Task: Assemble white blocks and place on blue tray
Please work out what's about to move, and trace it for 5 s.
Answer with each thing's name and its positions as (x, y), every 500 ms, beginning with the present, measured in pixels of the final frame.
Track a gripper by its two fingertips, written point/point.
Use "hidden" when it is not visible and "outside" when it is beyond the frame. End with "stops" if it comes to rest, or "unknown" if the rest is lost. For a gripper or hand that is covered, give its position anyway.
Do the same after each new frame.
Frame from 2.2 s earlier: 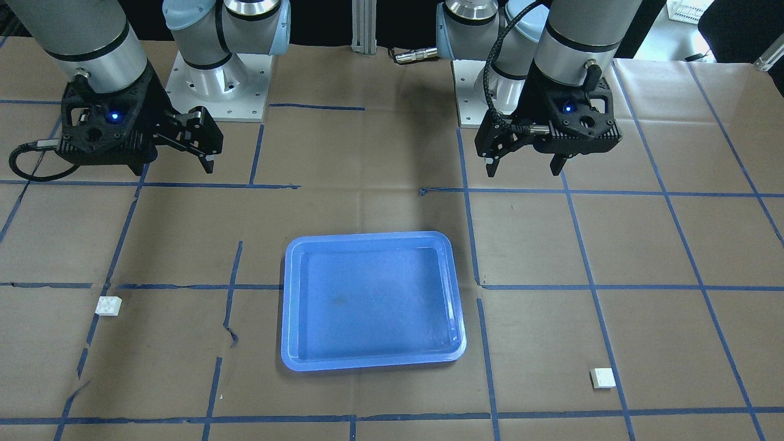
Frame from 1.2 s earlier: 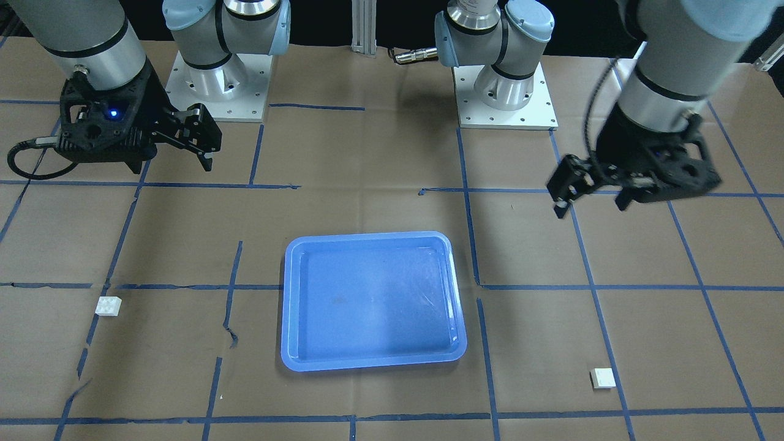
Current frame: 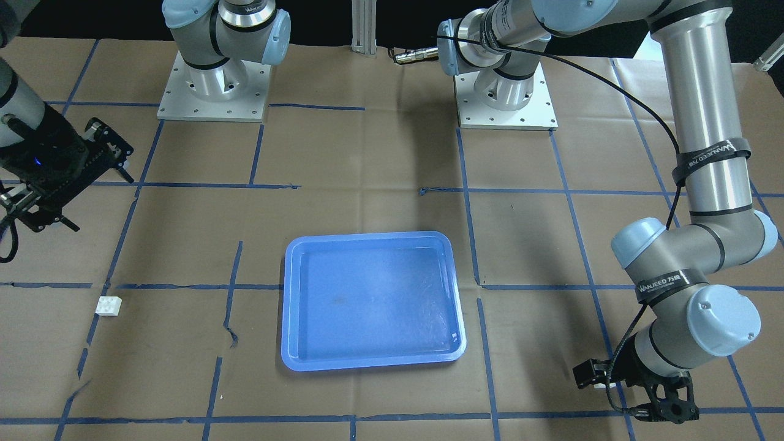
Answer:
white block: (109, 306) (109, 306) (109, 306) (109, 306) (109, 306) (109, 306) (107, 305) (102, 304) (112, 303) (142, 305) (207, 306)
white block: (603, 379) (603, 379) (566, 375) (537, 372) hidden hidden (379, 309) hidden hidden (386, 295) (386, 295)
robot's left gripper: (624, 382)/(579, 383) (608, 382)/(580, 382) (607, 381)/(589, 381) (513, 370)/(494, 370) (391, 321)/(373, 317) (381, 305)/(367, 295) (378, 319)/(374, 304) (381, 309)/(380, 293) (381, 305)/(380, 289) (395, 301)/(390, 258) (469, 216)/(449, 172)
robot's right gripper: (128, 183)/(78, 226) (88, 230)/(65, 282) (85, 276)/(71, 324) (98, 288)/(84, 333) (113, 281)/(101, 324) (113, 285)/(103, 321) (112, 296)/(107, 314) (102, 295)/(96, 312) (108, 293)/(102, 311) (139, 295)/(134, 313) (208, 297)/(206, 316)

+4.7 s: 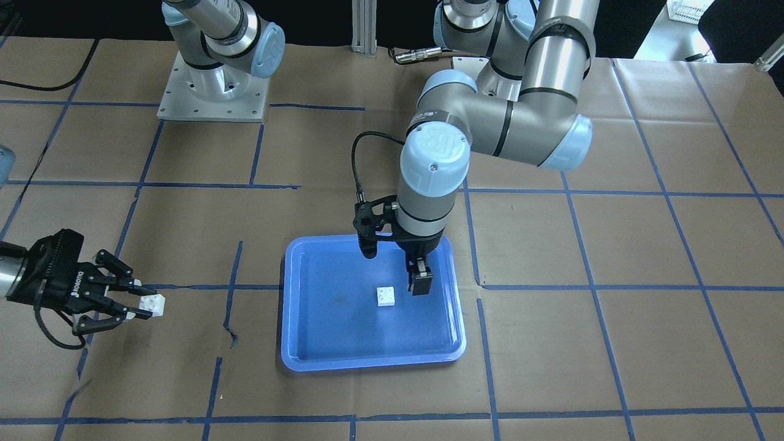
white block: (152, 305) (231, 306) (303, 304) (359, 302) (363, 301) (366, 299) stops
robot's left gripper: (413, 282)/(405, 239) (497, 188)/(468, 146) (552, 144)/(497, 127) (580, 144)/(523, 142) (584, 147)/(526, 149) stops
robot's right gripper: (157, 296)/(153, 314) (234, 297)/(232, 316) (331, 294)/(330, 312) (362, 295)/(360, 311) (365, 294)/(364, 310) (369, 291)/(369, 307) stops

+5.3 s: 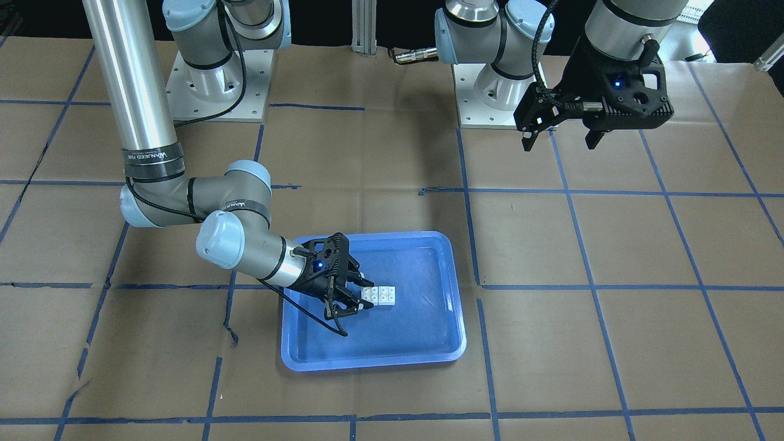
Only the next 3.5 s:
robot's right gripper: (371, 286)/(371, 306) (369, 277)/(363, 319) (345, 278)/(330, 325) (284, 250)/(250, 296) (226, 209)/(168, 236) (207, 162)/(141, 168) (213, 146)/(147, 147) (217, 153)/(153, 154)

